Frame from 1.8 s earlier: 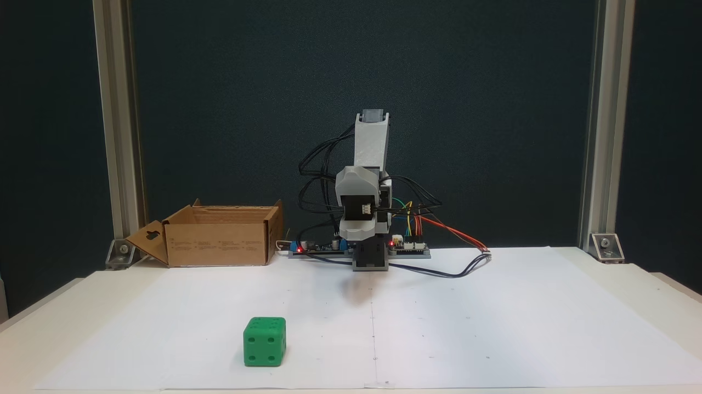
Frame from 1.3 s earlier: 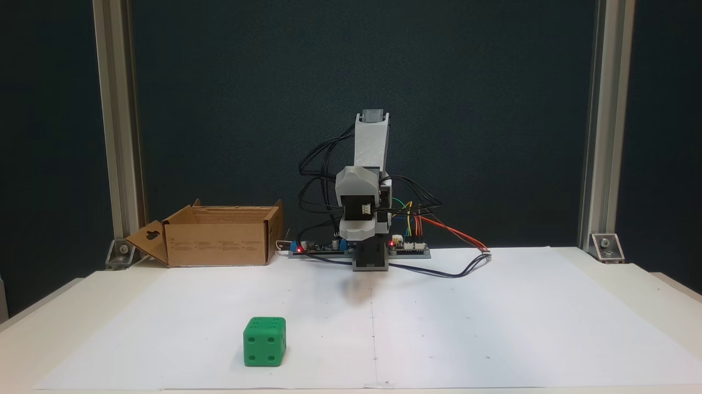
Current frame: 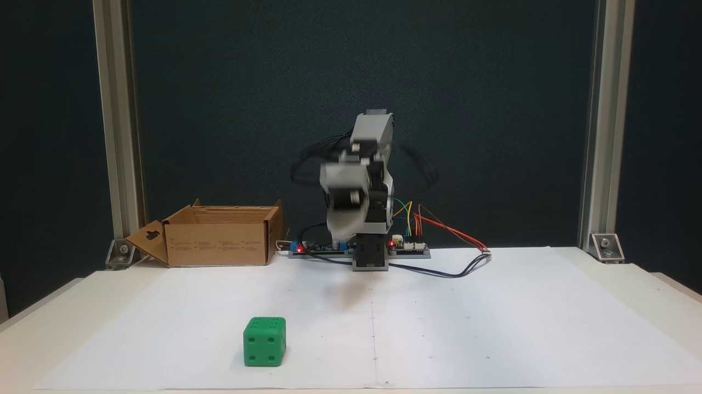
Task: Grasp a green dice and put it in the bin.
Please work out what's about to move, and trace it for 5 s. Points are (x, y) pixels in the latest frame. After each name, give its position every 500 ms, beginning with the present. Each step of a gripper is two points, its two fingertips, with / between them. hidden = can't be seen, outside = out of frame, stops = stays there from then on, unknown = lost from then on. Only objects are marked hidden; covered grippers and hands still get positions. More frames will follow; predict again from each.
gripper: (337, 169)/(342, 215) (320, 203)/(336, 229) (278, 222)/(305, 231) (293, 242)/(307, 242) (286, 279)/(299, 268) (267, 296)/(280, 281) (253, 296)/(269, 284) (256, 315)/(273, 299) (248, 325)/(267, 309) (247, 340)/(267, 322) (249, 351)/(268, 329)

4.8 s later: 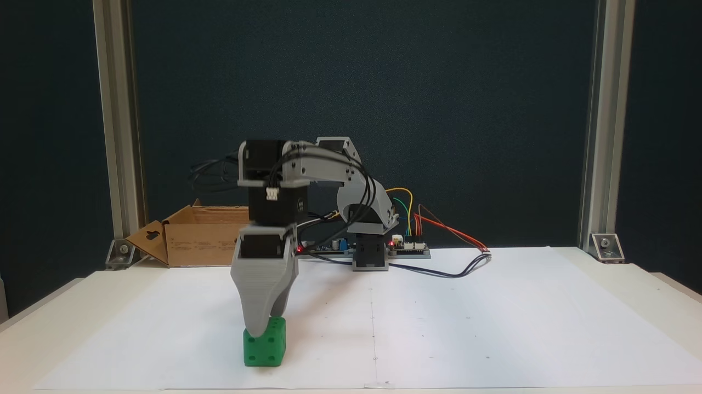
green dice: (264, 341) (264, 341) (264, 341) (264, 341) (264, 341) (264, 343) (275, 325) (285, 307) (287, 278) (274, 230) (262, 191)
gripper: (249, 348)/(268, 327) (249, 356)/(268, 334) (246, 368)/(266, 344) (247, 376)/(266, 351) (246, 380)/(265, 356) (238, 384)/(258, 361) (246, 379)/(257, 367) (260, 371)/(269, 358) (274, 303)/(282, 301) (250, 220)/(261, 227) (222, 194)/(239, 200)

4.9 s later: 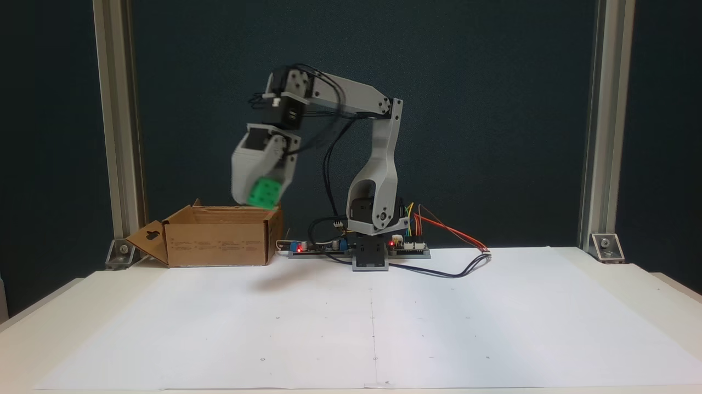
green dice: (264, 193) (254, 185) (232, 179) (223, 188) hidden hidden hidden hidden hidden hidden hidden
gripper: (229, 199)/(246, 205) (228, 191)/(246, 196) (212, 181)/(229, 187) (206, 193)/(222, 198) (196, 192)/(225, 200) (148, 183)/(188, 198) (230, 182)/(264, 208) (387, 205)/(387, 233) (364, 187)/(369, 231) (369, 130)/(373, 182) (375, 174)/(379, 221)

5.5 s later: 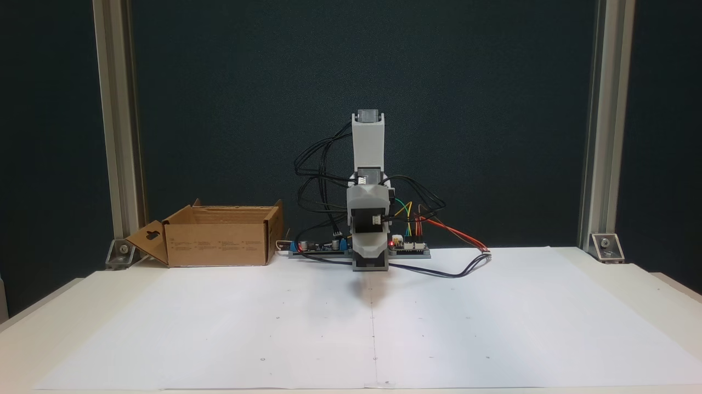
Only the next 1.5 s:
gripper: (373, 186)/(376, 231) (373, 164)/(376, 211) stops

